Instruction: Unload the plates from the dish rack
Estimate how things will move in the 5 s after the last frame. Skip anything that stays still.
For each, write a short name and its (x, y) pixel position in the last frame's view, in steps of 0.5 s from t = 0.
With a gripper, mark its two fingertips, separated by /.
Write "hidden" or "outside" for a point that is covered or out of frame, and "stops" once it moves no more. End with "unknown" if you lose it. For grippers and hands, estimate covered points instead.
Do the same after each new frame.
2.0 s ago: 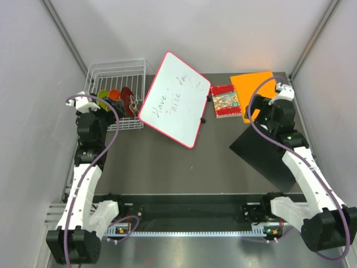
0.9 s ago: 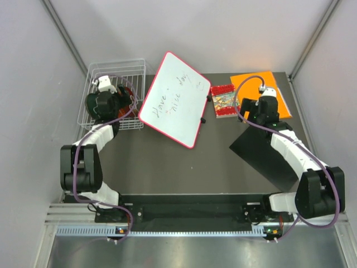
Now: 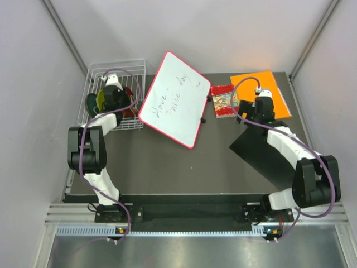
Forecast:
red floral plate: (128, 102) (128, 102) hidden (112, 90) (140, 111) (171, 133) (185, 143) (187, 144) (200, 150) (213, 159) (215, 162)
robot's left gripper: (123, 98)/(128, 97) (124, 98)/(126, 98) (119, 94)/(121, 94) (102, 89)/(105, 88) (138, 113)/(140, 112) (170, 134)/(172, 134) (182, 137)/(184, 137) (180, 136)/(184, 136) (165, 130)/(176, 131) (142, 125)/(159, 124) (133, 125)/(151, 122)
robot's right gripper: (237, 117)/(255, 120) (237, 119)/(255, 121) (239, 119)/(258, 122) (240, 116)/(259, 119) (223, 131)/(239, 130) (199, 144)/(211, 141) (192, 146)/(198, 144) (197, 144)/(198, 144) (228, 145)/(229, 145) (229, 160)/(230, 160) (224, 163)/(226, 164)

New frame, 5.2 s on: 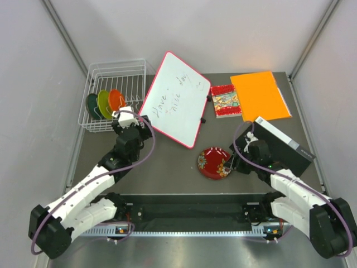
orange plate: (117, 104) (117, 104) (117, 104) (117, 104) (117, 103) (114, 98) (107, 91) (130, 112) (153, 131) (171, 138) (178, 140)
robot's left gripper: (130, 125)/(148, 121) (105, 111)/(122, 102) (100, 111)/(114, 103) (105, 104)/(116, 99) (110, 104)/(111, 103) (107, 99)/(107, 98) (95, 94)/(96, 94) (120, 116)/(120, 116) (142, 131)/(142, 131) (162, 139)/(162, 138) (168, 138)/(169, 138)
robot's right gripper: (224, 165)/(232, 167) (230, 156)/(241, 158) (229, 150)/(241, 152) (226, 150)/(237, 152) (225, 150)/(236, 152) (225, 150)/(239, 152) (229, 142)/(244, 144) (219, 144)/(232, 143) (196, 152)/(208, 149) (189, 145)/(201, 142) (188, 146)/(194, 144)

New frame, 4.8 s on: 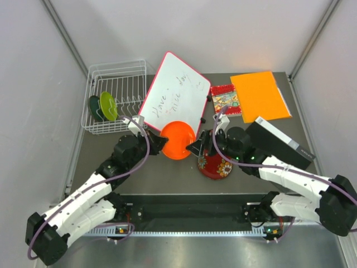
orange plate: (177, 140) (179, 141) (181, 141) (183, 141) (193, 142) (210, 143) (215, 144) (216, 147) (217, 159) (216, 162) (216, 162)
robot's left gripper: (167, 139)/(167, 139) (169, 139)/(169, 139) (171, 139)/(171, 139) (172, 140)/(173, 140) (170, 142)/(177, 142) (165, 140)/(172, 140) (159, 141)/(167, 140) (143, 139)/(153, 138) (137, 138)/(148, 137) (136, 138)/(147, 136) (129, 137)/(145, 135)
robot's right gripper: (186, 147)/(197, 144) (188, 147)/(194, 145) (189, 147)/(193, 146) (193, 146)/(193, 146) (206, 144)/(206, 144) (224, 147)/(224, 147) (228, 148)/(228, 148) (229, 152)/(229, 152) (229, 164)/(229, 164) (227, 167)/(227, 167) (226, 160)/(236, 164)

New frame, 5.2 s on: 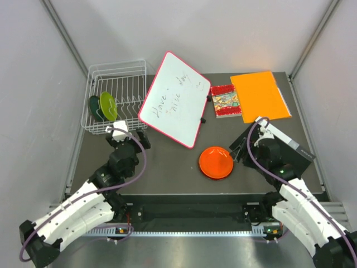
lime green plate: (109, 107) (109, 107) (109, 107) (109, 107) (108, 106) (108, 104) (107, 99) (113, 103) (134, 116) (161, 132) (181, 143)
robot's left gripper: (126, 135)/(144, 131) (92, 118)/(109, 108) (97, 112)/(110, 104) (99, 108)/(108, 103) (103, 110)/(106, 108) (103, 110)/(103, 110) (100, 104)/(100, 104) (92, 106)/(92, 105) (121, 119)/(122, 119) (150, 138)/(150, 138) (172, 144)/(173, 144)
robot's right gripper: (231, 154)/(242, 157) (232, 151)/(244, 154) (225, 150)/(237, 152) (223, 150)/(234, 152) (223, 149)/(233, 152) (223, 149)/(234, 151) (224, 150)/(234, 152) (226, 145)/(240, 147) (226, 146)/(239, 147) (215, 144)/(227, 145) (204, 143)/(216, 143)

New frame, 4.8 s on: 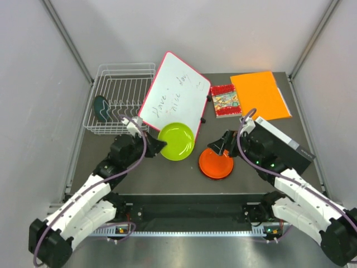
lime green plate: (176, 141) (188, 145) (191, 144) (215, 147) (222, 156) (219, 160) stops
robot's left gripper: (165, 143)/(165, 143) (177, 145)/(178, 145) (179, 144)/(180, 144) (160, 132)/(177, 135) (135, 128)/(156, 128) (127, 131)/(148, 129) (118, 129)/(138, 124) (100, 114)/(119, 105) (86, 115)/(100, 105) (90, 113)/(103, 105) (90, 111)/(100, 106)
robot's right gripper: (208, 145)/(220, 144) (199, 142)/(208, 142) (201, 145)/(201, 145) (231, 145)/(231, 145) (233, 161)/(233, 161) (231, 163)/(231, 163) (229, 163)/(233, 164) (230, 154)/(242, 158) (227, 150)/(240, 153) (221, 146)/(233, 149) (222, 143)/(234, 147)

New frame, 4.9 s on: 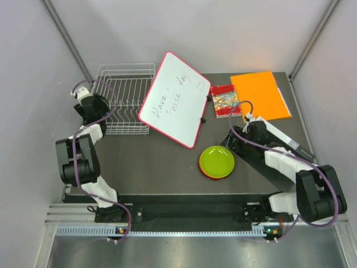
dark teal plate: (102, 109) (102, 109) (102, 108) hidden (100, 102) (134, 111) (177, 137) (191, 144) (198, 146) (211, 152) (222, 157)
robot's left gripper: (89, 112)/(100, 105) (93, 112)/(99, 108) (97, 109)/(99, 108) (98, 105)/(99, 105) (87, 104)/(89, 103) (126, 113)/(127, 113) (170, 141)/(171, 141) (185, 146)/(187, 146) (188, 142)/(190, 142) (170, 137)/(187, 140) (142, 136)/(161, 135)
robot's right gripper: (222, 144)/(234, 147) (222, 144)/(234, 147) (221, 144)/(233, 147) (224, 143)/(236, 146) (229, 140)/(243, 142) (229, 143)/(242, 145) (210, 146)/(222, 146) (202, 144)/(212, 144) (204, 145)/(204, 145) (226, 149)/(226, 150) (231, 158)/(231, 159)

